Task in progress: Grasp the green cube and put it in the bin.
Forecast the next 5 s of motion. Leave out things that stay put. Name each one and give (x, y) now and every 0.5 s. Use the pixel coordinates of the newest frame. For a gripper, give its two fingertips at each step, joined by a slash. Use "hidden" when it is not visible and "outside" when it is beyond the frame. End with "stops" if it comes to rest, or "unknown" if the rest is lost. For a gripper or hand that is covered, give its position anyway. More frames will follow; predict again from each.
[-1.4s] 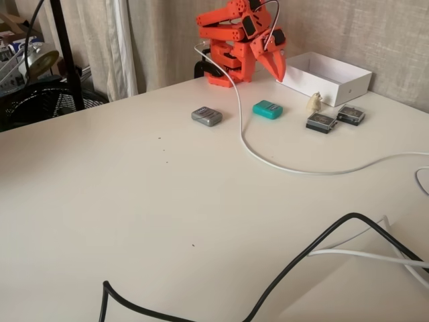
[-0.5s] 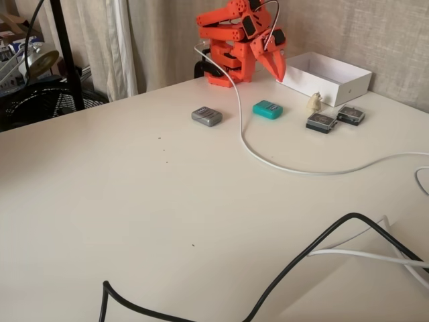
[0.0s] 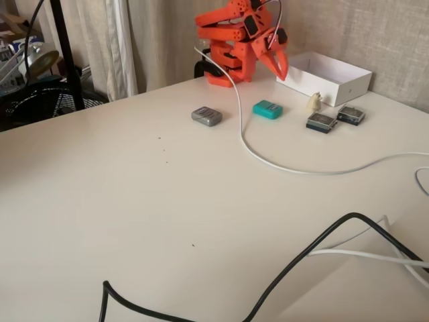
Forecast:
teal plastic case: (267, 109) (267, 109) (267, 109) (267, 109) (267, 109) (267, 109) (268, 109) (269, 110) (270, 111) (309, 76) (357, 32)
orange robot gripper: (283, 80)/(285, 79) (307, 54)/(309, 54) (331, 29)/(334, 28) (332, 27)/(336, 25) (272, 86)/(284, 79) (261, 108)/(271, 98) (266, 114)/(272, 102) (268, 116)/(273, 103) (271, 117)/(275, 104) (303, 83)/(314, 69) (343, 41)/(363, 23)

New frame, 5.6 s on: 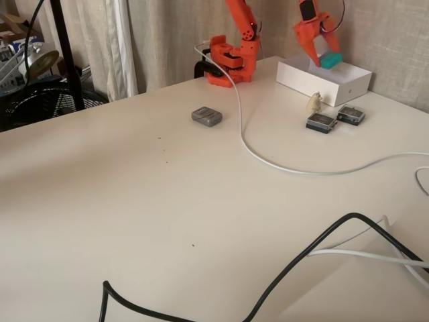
orange robot gripper: (318, 66)/(337, 52) (318, 68)/(336, 53) (316, 72)/(334, 58) (327, 57)/(341, 38) (294, 68)/(308, 57) (280, 81)/(291, 76) (280, 82)/(282, 81) stops

